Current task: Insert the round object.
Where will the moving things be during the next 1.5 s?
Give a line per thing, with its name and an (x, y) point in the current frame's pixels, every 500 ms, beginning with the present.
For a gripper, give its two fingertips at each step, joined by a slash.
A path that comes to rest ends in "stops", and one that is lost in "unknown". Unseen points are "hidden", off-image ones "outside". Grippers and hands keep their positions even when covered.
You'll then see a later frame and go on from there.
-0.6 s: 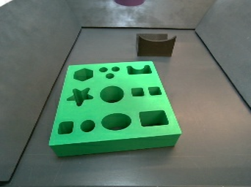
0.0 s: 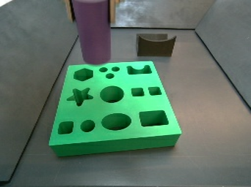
purple cylinder: (94, 28) (106, 58) (111, 75) (112, 87)
robot gripper: (72, 21)/(113, 23) (89, 54)/(123, 57) (95, 72)/(125, 75) (98, 84)/(125, 87)

